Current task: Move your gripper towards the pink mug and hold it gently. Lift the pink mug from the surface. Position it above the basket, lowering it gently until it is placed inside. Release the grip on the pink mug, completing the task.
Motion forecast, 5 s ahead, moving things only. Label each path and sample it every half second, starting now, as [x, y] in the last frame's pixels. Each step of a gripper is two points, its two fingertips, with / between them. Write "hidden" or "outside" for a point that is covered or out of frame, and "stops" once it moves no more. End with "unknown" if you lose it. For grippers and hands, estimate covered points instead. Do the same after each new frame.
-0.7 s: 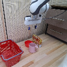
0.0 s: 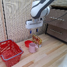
pink mug: [33, 48] [33, 48] [33, 48] [32, 48] [31, 48] [30, 48] [30, 48] [29, 45] [30, 37] [24, 35] [19, 32]
gripper: [37, 32]/[32, 33] [39, 36]/[34, 37] [40, 40]/[34, 42] [39, 44]/[33, 46] [37, 46]/[31, 48] [35, 46]/[30, 48] [34, 47]/[31, 47] [32, 43]/[32, 43] [32, 35]/[32, 35] [30, 27]/[30, 27] [24, 22]/[24, 22]

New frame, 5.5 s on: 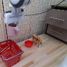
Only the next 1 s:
pink mug: [13, 30] [9, 42] [7, 50]
gripper: [16, 28]/[15, 28] [8, 42]/[8, 42] [9, 48]/[9, 48]

